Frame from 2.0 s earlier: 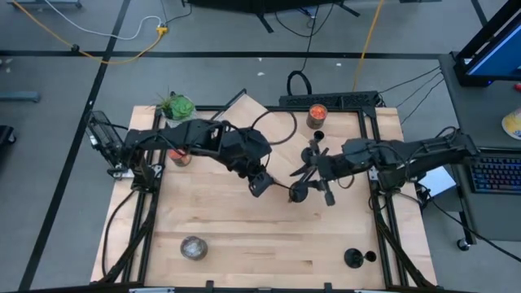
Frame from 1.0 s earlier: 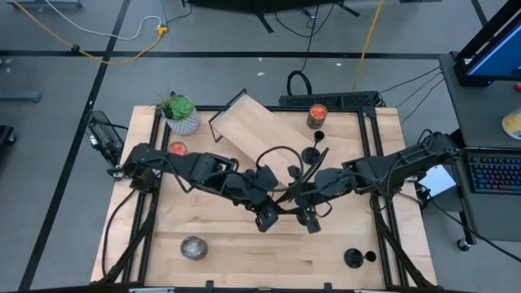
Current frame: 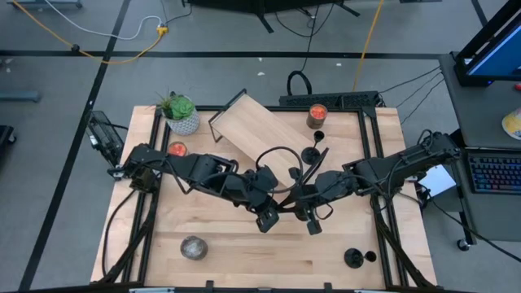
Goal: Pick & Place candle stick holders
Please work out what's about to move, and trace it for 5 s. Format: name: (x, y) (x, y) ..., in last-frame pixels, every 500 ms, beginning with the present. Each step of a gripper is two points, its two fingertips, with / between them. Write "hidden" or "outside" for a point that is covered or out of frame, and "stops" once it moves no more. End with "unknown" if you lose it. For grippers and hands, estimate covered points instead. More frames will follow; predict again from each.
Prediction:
black candlestick holder: (291, 211) (288, 207) (284, 196) (279, 168) (281, 160) (286, 157) (289, 161) (290, 163) (290, 163) (286, 163) (284, 163)
robot's left gripper: (278, 204)/(280, 208) (273, 196)/(277, 204) (260, 180)/(263, 190) (231, 174)/(236, 184) (208, 173)/(212, 183) (205, 182)/(208, 191) stops
robot's right gripper: (276, 209)/(276, 207) (275, 206)/(275, 204) (271, 193)/(271, 191) (270, 155)/(271, 153) (275, 147)/(276, 145) (283, 144)/(285, 143) (285, 152)/(287, 150) (285, 152)/(287, 150) (285, 153)/(287, 151) stops

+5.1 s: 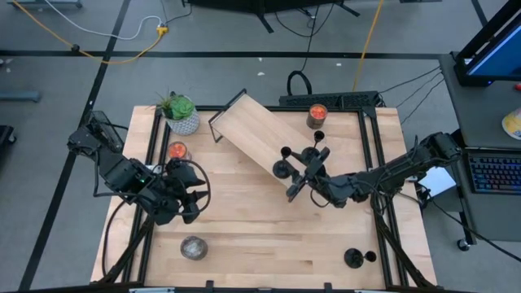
black candlestick holder: (283, 163) (283, 163) (283, 163) (283, 164) (283, 164) (284, 168) (288, 168) (291, 168) stops
robot's right gripper: (283, 157)/(289, 151) (282, 161)/(288, 154) (280, 159)/(285, 152) (279, 158)/(283, 153) (280, 157)/(280, 156) (282, 160)/(283, 159) (290, 157)/(290, 157) (290, 161)/(290, 160) (289, 162)/(292, 158) (292, 164)/(296, 159) (306, 178)/(308, 173)

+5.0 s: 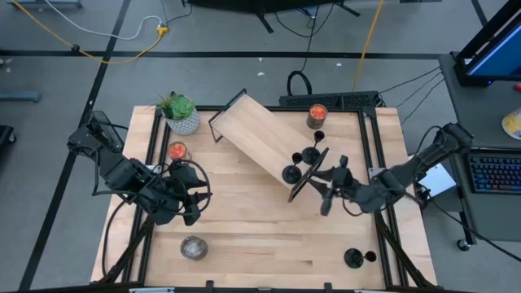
robot's left gripper: (210, 184)/(213, 194) (218, 191)/(221, 200) (218, 191)/(223, 198) (219, 192)/(224, 198) (224, 205)/(226, 215) (220, 205)/(218, 214) (204, 196)/(200, 205) stops
robot's right gripper: (306, 178)/(308, 173) (330, 213)/(329, 208) (379, 240)/(378, 237) (378, 236)/(376, 233) (383, 249)/(380, 247) (379, 253)/(377, 250) (369, 253)/(368, 250) (370, 254)/(369, 251) (362, 248)/(361, 245) (357, 246)/(355, 243) (378, 248)/(380, 243)

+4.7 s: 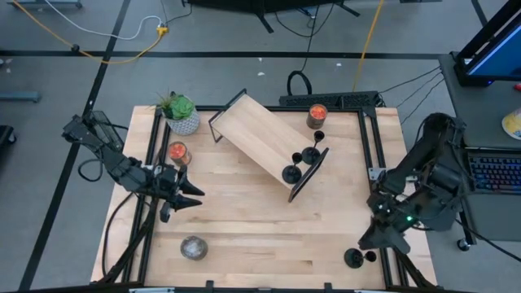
black candlestick holder: (359, 257) (359, 257) (359, 257) (359, 257) (359, 257) (359, 257) (359, 257) (359, 257) (359, 257) (354, 250) (328, 216)
robot's right gripper: (361, 249)/(360, 246) (390, 251)/(393, 246) (386, 253)/(389, 249) (376, 253)/(379, 248) (374, 251)/(377, 247) (373, 254)/(376, 250) (373, 254)/(376, 249) (370, 254)/(374, 249) (370, 257)/(373, 253) (368, 257)/(369, 256) (341, 241)/(341, 241)

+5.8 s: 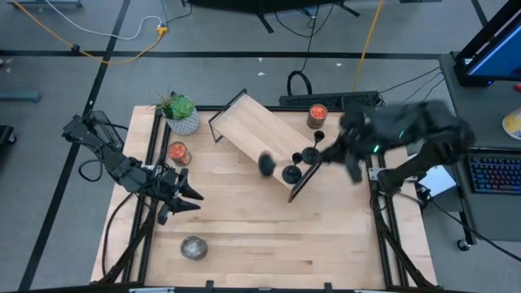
black candlestick holder: (287, 161) (297, 120) (293, 119) (291, 124) (289, 126) (289, 127) (289, 128) (288, 129) (287, 130) (285, 131) (282, 133)
robot's left gripper: (204, 200)/(200, 208) (206, 192)/(203, 201) (206, 192)/(203, 200) (208, 162)/(208, 170) (240, 144)/(242, 152) (274, 123)/(277, 132) (293, 121)/(295, 130) (300, 118)/(301, 126) (301, 121)/(302, 129) (301, 122)/(302, 131) (299, 126)/(300, 131)
robot's right gripper: (317, 158)/(317, 157) (327, 112)/(327, 112) (310, 112)/(310, 111) (305, 118)/(305, 117) (306, 119)/(306, 118) (306, 119)/(306, 119) (305, 121)/(305, 121) (305, 125)/(305, 125) (303, 124)/(303, 123) (300, 126)/(300, 125) (297, 128)/(297, 128)

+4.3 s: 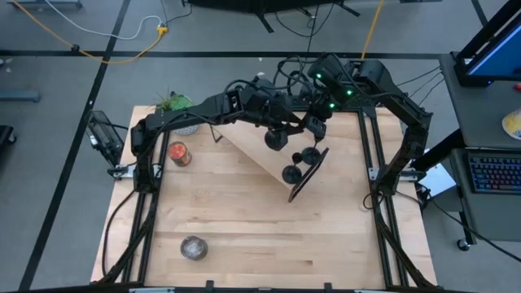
robot's left gripper: (301, 120)/(302, 129) (299, 124)/(300, 132) (300, 129)/(300, 131) (298, 129)/(298, 130) (298, 124)/(298, 125) (297, 120)/(297, 121) (300, 123)/(300, 124) (300, 121)/(299, 122) (293, 127)/(292, 128) (292, 128)/(291, 129) (298, 129)/(298, 130)
robot's right gripper: (301, 125)/(301, 124) (298, 128)/(298, 127) (297, 128)/(297, 128) (296, 129)/(297, 126) (309, 122)/(310, 119) (327, 116)/(328, 113) (332, 115)/(332, 113) stops

